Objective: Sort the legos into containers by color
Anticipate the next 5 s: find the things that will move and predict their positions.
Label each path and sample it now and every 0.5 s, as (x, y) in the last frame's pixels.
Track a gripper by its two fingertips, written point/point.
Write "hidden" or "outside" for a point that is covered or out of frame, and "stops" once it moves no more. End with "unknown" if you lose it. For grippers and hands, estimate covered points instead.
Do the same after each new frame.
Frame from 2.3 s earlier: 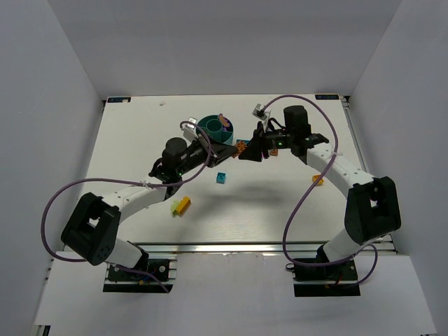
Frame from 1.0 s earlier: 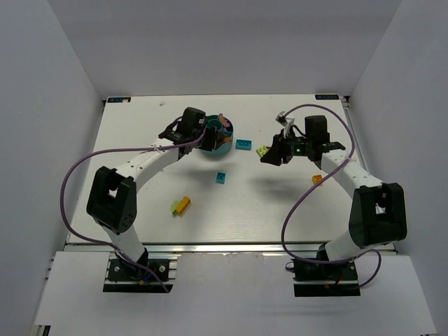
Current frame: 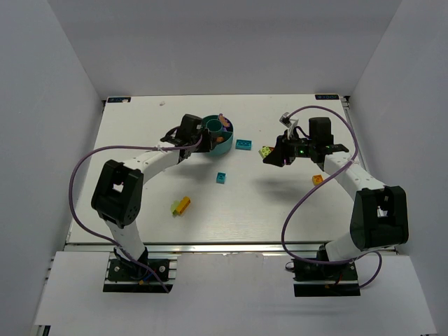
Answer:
square lime green lego: (265, 152) (265, 154) (264, 158) (257, 166) (249, 174) (237, 168) (222, 157) (200, 135) (201, 137) stops
robot's left gripper: (217, 140)/(217, 137) (218, 142)/(217, 129) (223, 144)/(227, 132) (242, 174)/(250, 166) (246, 171)/(252, 167) (250, 172)/(252, 170) (207, 143)/(210, 140) (194, 133)/(198, 129) (200, 134)/(204, 130) (202, 134)/(207, 128) (198, 124)/(207, 116)
robot's right gripper: (263, 160)/(268, 156) (263, 160)/(267, 156) (264, 166)/(266, 160) (254, 175)/(254, 167) (249, 181)/(249, 172) (248, 183)/(248, 172) (256, 172)/(264, 153) (264, 160)/(264, 160) (263, 160)/(263, 160) (263, 160)/(264, 159) (263, 162)/(269, 152)

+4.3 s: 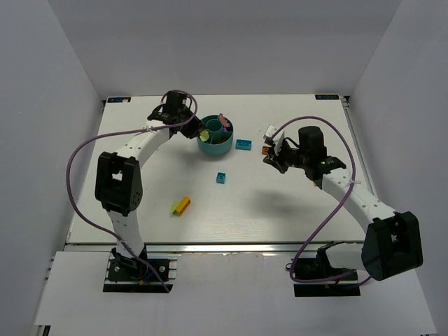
brown rectangular lego: (270, 150) (270, 150) (270, 150) (270, 150) (270, 150) (269, 150) (261, 155) (246, 167) hidden (234, 149) (228, 140)
robot's left gripper: (202, 132)/(206, 128) (199, 133)/(209, 122) (184, 131)/(190, 126) (168, 174)/(181, 163) (168, 174)/(180, 163) (177, 168)/(188, 158) (206, 175)/(217, 167) (225, 168)/(235, 162) (234, 170)/(241, 166) (236, 158)/(238, 157) (225, 128)/(227, 129)
robot's right gripper: (263, 160)/(263, 160) (263, 161)/(265, 157) (265, 153)/(273, 141) (271, 158)/(273, 141) (270, 158)/(272, 142) (270, 155)/(271, 149) (267, 162)/(268, 156) (245, 175)/(244, 168) (239, 171)/(239, 164) (240, 172)/(242, 152) (264, 150)/(264, 150)

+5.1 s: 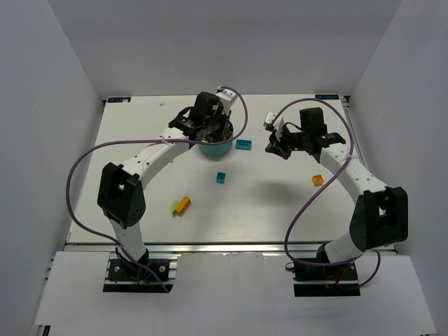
long yellow lego: (183, 205) (183, 205) (183, 205) (183, 205) (183, 205) (183, 205) (184, 206) (193, 201) (218, 187) (229, 184) (231, 181)
robot's left gripper: (223, 130)/(226, 131) (218, 131)/(220, 133) (215, 131)/(222, 138) (206, 134)/(211, 136) (169, 178)/(187, 172) (169, 198)/(188, 194) (172, 206)/(190, 205) (190, 194)/(201, 194) (217, 182)/(226, 184) (225, 179)/(234, 181) (225, 178)/(234, 181)
robot's right gripper: (265, 150)/(265, 150) (267, 149)/(267, 149) (269, 153)/(274, 143) (278, 158)/(283, 149) (267, 177)/(274, 162) (265, 177)/(272, 162) (264, 176)/(272, 160) (254, 176)/(260, 166) (228, 164)/(239, 166) (223, 168)/(235, 172) (223, 174)/(231, 175)

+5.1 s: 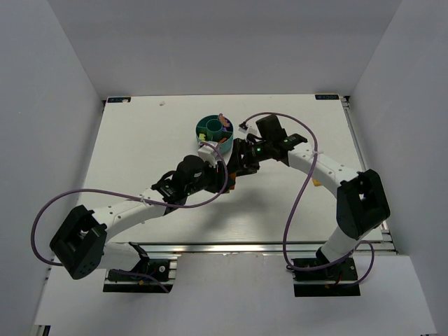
pale lime green lego: hidden hidden (242, 158) (237, 160) (235, 159) (234, 160) (229, 155) (206, 138) (200, 129) (203, 126) (204, 134)
long yellow lego: (232, 181) (232, 179) (249, 154) (244, 154) (242, 153) (241, 153) (244, 153) (251, 150) (254, 152) stops
robot's left gripper: (225, 178)/(234, 181) (222, 174)/(237, 178) (216, 157)/(226, 157) (230, 159)/(235, 159) (233, 159)/(235, 159) (233, 160)/(235, 160) (234, 158)/(235, 158) (198, 137)/(201, 136) (193, 132)/(198, 132) (202, 123)/(207, 123) (201, 127)/(207, 126)
robot's right gripper: (223, 174)/(231, 176) (226, 173)/(231, 173) (246, 147)/(248, 146) (242, 146)/(242, 144) (239, 146)/(238, 144) (238, 148)/(236, 146) (239, 147)/(237, 146) (251, 143)/(251, 141) (253, 149)/(253, 146) stops

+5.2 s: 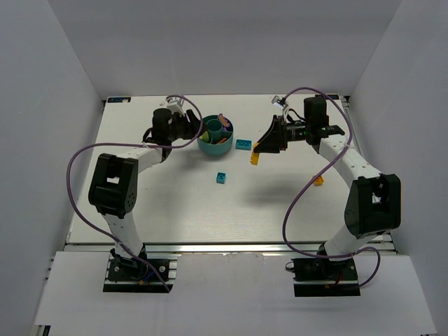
long yellow lego: (255, 154) (255, 152) (251, 149) (245, 147) (244, 148) (230, 129) (209, 116) (202, 118) (203, 120) (205, 123) (209, 121)
robot's left gripper: (200, 127)/(208, 127) (195, 122)/(206, 122) (217, 139)/(225, 141) (234, 143)/(238, 146) (239, 144)/(242, 147) (206, 131)/(217, 131) (167, 151)/(183, 147) (161, 162)/(178, 156) (161, 163)/(177, 157) (161, 163)/(177, 157) (165, 164)/(182, 156)
robot's right gripper: (253, 149)/(253, 146) (254, 147)/(255, 144) (249, 141)/(250, 140) (243, 139)/(243, 138) (242, 140)/(242, 139) (235, 115)/(237, 113) (201, 117)/(206, 113) (198, 108)/(204, 104) (200, 114)/(205, 110) (199, 120)/(208, 111) (229, 109)/(236, 101)

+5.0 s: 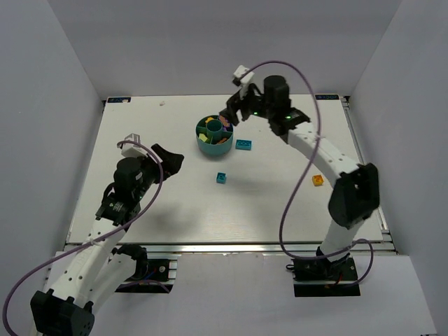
small square yellow lego: (318, 180) (318, 180) (318, 180) (318, 180) (269, 142) (219, 122) (201, 115) (202, 116) (203, 118) hidden (211, 120)
robot's left gripper: (164, 163)/(181, 155) (168, 171)/(183, 162) (171, 171)/(186, 163) (171, 171)/(185, 162) (166, 169)/(181, 161) (165, 169)/(180, 160) (163, 171)/(179, 162) (164, 171)/(179, 162) (164, 171)/(179, 162) (164, 171)/(179, 162) (181, 168)/(189, 165)
robot's right gripper: (221, 112)/(231, 99) (308, 172)/(327, 167) (310, 177)/(325, 174) (314, 178)/(321, 177) (261, 137)/(265, 132) (199, 112)/(204, 107) (199, 113)/(203, 108) (200, 115)/(204, 110) (202, 120)/(206, 115) (201, 122)/(207, 115) (200, 119)/(210, 104)

